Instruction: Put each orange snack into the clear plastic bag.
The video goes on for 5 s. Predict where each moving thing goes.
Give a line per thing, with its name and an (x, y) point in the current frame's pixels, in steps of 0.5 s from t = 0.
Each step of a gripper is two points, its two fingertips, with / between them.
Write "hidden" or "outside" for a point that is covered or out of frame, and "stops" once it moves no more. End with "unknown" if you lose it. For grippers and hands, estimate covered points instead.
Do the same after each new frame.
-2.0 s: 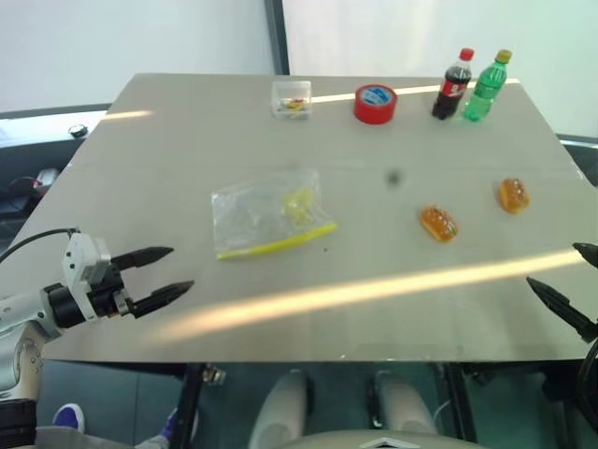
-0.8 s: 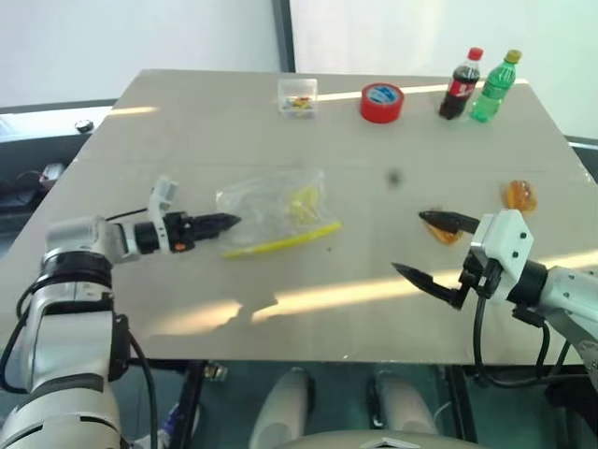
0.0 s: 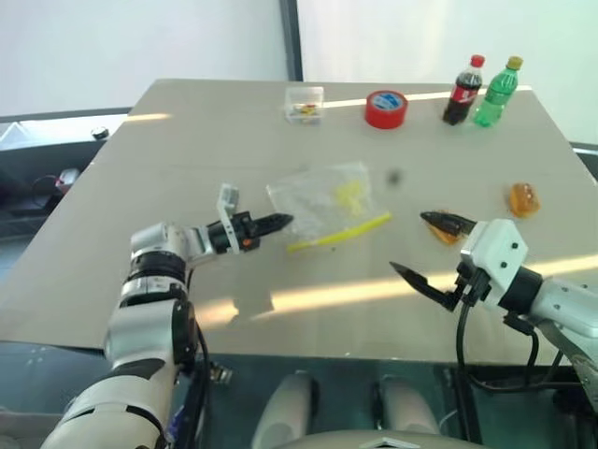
clear plastic bag with yellow zipper: (327, 207) (343, 204) (333, 186) (329, 174) (333, 180) (351, 189) (343, 188) (342, 189) (337, 181) (348, 189) (350, 185)
orange wrapped snack: (446, 227) hidden (438, 222) (437, 221) (436, 221) (436, 221) (433, 221) (433, 221) hidden hidden (433, 221)
orange wrapped snack: (523, 200) (512, 195) (510, 194) (509, 192) stops
left gripper: (293, 217)/(289, 221) (312, 207)/(308, 210) (309, 184)/(306, 188) (307, 172)/(305, 175) (306, 175)/(301, 189) (294, 184)/(312, 207) (324, 201)/(340, 227) (329, 211)/(334, 218) (311, 186)/(313, 190) (305, 181)/(307, 185) (302, 182)/(304, 186)
right gripper: (389, 261)/(420, 214) (370, 249)/(395, 204) (372, 219)/(389, 191) (379, 192)/(386, 181) (388, 173)/(392, 168) (384, 165)/(388, 162) (370, 162)/(374, 159) (368, 164)/(372, 161) (372, 195)/(382, 175) (382, 210)/(400, 189) (403, 196)/(415, 188)

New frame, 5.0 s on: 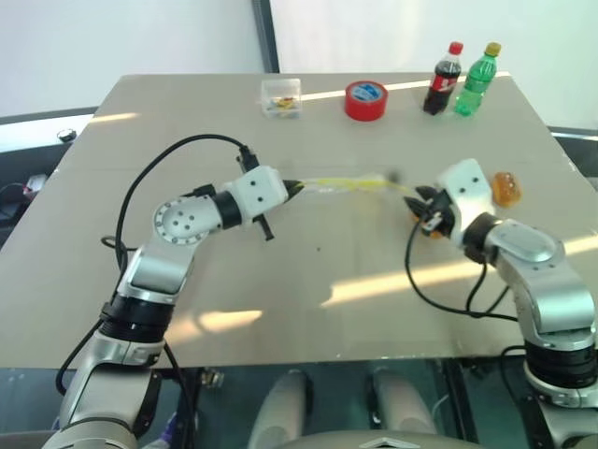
clear plastic bag with yellow zipper: (350, 185) (344, 181) (338, 189) (332, 189) (328, 189) (324, 180) (320, 172) (320, 175) (325, 185) (327, 192) (326, 185)
orange wrapped snack: (433, 221) hidden (433, 221) (433, 221) (433, 221) (433, 221) (432, 221) (389, 183) (352, 193) (349, 196) (343, 194)
left gripper: (302, 182)/(304, 186) (306, 181)/(308, 185) (314, 191)/(316, 195) (310, 197)/(312, 200) (304, 198)/(306, 202) (297, 192)/(299, 195) (292, 186)/(293, 189) (293, 190)/(295, 194) (307, 199)/(309, 203) (303, 203)/(305, 207) (292, 193)/(293, 196)
right gripper: (403, 196)/(415, 188) (345, 177)/(349, 173) (342, 190)/(346, 188) (347, 202)/(357, 187) (347, 211)/(365, 183) (384, 219)/(405, 202) (414, 226)/(435, 218) (381, 190)/(393, 181) (344, 197)/(356, 189) (339, 203)/(362, 187) (397, 178)/(432, 166)

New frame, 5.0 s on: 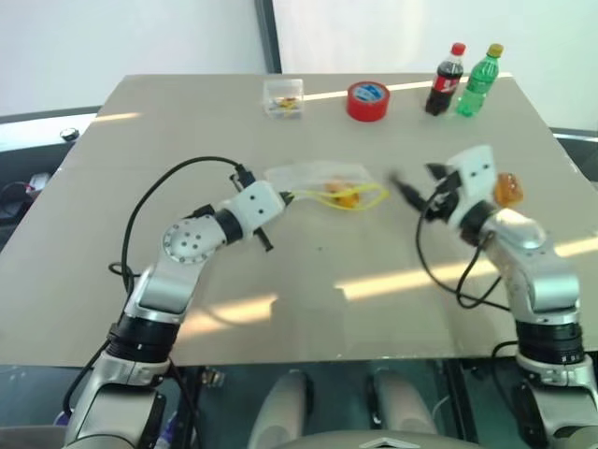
clear plastic bag with yellow zipper: (326, 185) (324, 185) (324, 185) (325, 184) (321, 185) (316, 185) (314, 186) (315, 193) (310, 198) (311, 199) (311, 203)
orange wrapped snack: (343, 195) (341, 194) (341, 194) (341, 193) (338, 194) (335, 195) (333, 196) (331, 198) (323, 200) (321, 205) (321, 206)
orange wrapped snack: (506, 190) (506, 187) (509, 183) (426, 195) (400, 201) (378, 208) (366, 208) (351, 195) (343, 216) (339, 202) (342, 224)
left gripper: (292, 193)/(293, 196) (293, 194)/(295, 197) (293, 194)/(295, 198) (295, 192)/(297, 196) (296, 192)/(298, 196) (298, 193)/(299, 196) (299, 196)/(301, 200) (303, 220)/(305, 225) (306, 222)/(308, 225) (310, 227)/(312, 231) (313, 222)/(315, 226)
right gripper: (391, 178)/(426, 166) (489, 182)/(509, 177) (500, 189)/(516, 180) (421, 206)/(435, 195) (397, 213)/(409, 203) (377, 220)/(387, 210) (365, 220)/(375, 211) (348, 207)/(360, 198) (341, 229)/(352, 218) (332, 214)/(345, 207) (336, 233)/(348, 226)

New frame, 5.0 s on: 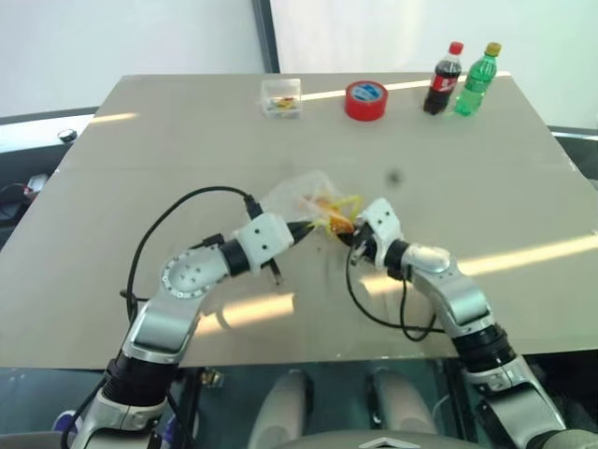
clear plastic bag with yellow zipper: (311, 203) (318, 196) (331, 196) (333, 204) (329, 211) (319, 212) (323, 213) (328, 212) (334, 209) (336, 206) (339, 192)
orange wrapped snack: (320, 206) (323, 203) (340, 204) (347, 209) (340, 213) (333, 204) (333, 205) (334, 207) (335, 206) (337, 206) (350, 199)
orange wrapped snack: (342, 225) (358, 180) (393, 193) (396, 219) (368, 221) (356, 196) (359, 201) (363, 207) (360, 210) (357, 212) (367, 196)
left gripper: (313, 222)/(315, 225) (319, 213)/(321, 217) (331, 193)/(332, 197) (330, 206)/(332, 210) (318, 228)/(320, 232) (314, 244)/(316, 249) (312, 237)/(314, 241) (311, 226)/(313, 230) (309, 212)/(311, 217) (307, 204)/(309, 208) (310, 186)/(312, 190)
right gripper: (336, 235)/(349, 227) (352, 190)/(364, 186) (387, 203)/(399, 198) (390, 229)/(403, 222) (360, 229)/(375, 222) (350, 205)/(363, 197) (348, 217)/(368, 201) (347, 230)/(374, 205) (371, 238)/(398, 207) (382, 230)/(403, 201) (392, 197)/(394, 192)

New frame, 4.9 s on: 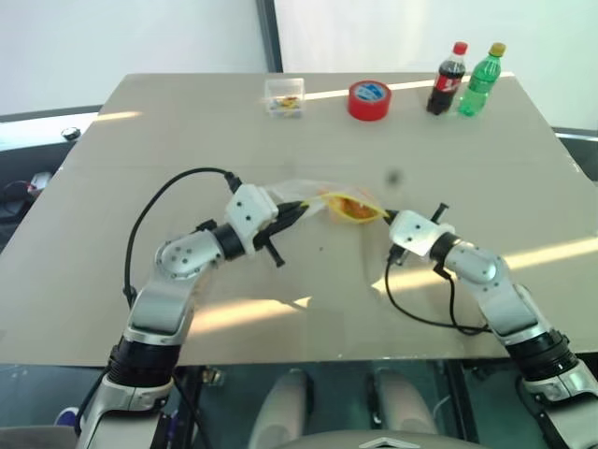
clear plastic bag with yellow zipper: (330, 202) (376, 153) (365, 205) (366, 202) (366, 201) (366, 200) (365, 200) (366, 199) (367, 198) (364, 185) (367, 160)
orange wrapped snack: (340, 207) (389, 169) (372, 197) (372, 197) (372, 197) (372, 197) (372, 197) (373, 199) (374, 200) (372, 194) (369, 159)
orange wrapped snack: (356, 209) (413, 146) (397, 206) (398, 206) (398, 206) (398, 206) (398, 206) (399, 204) (399, 202) (399, 190) (398, 160)
left gripper: (306, 202)/(308, 206) (323, 123)/(326, 127) (322, 210)/(324, 215) (328, 207)/(329, 211) (329, 206)/(330, 210) (328, 205)/(329, 209) (328, 205)/(329, 209) (325, 196)/(326, 200) (322, 187)/(324, 191) (316, 163)/(318, 166) (310, 157)/(312, 161)
right gripper: (383, 215)/(385, 210) (429, 123)/(431, 117) (414, 230)/(418, 217) (351, 222)/(360, 194) (336, 217)/(344, 193) (334, 212)/(338, 199) (332, 208)/(333, 203) (360, 203)/(362, 198) (389, 198)/(391, 193) (416, 178)/(419, 171) (424, 168)/(427, 163)

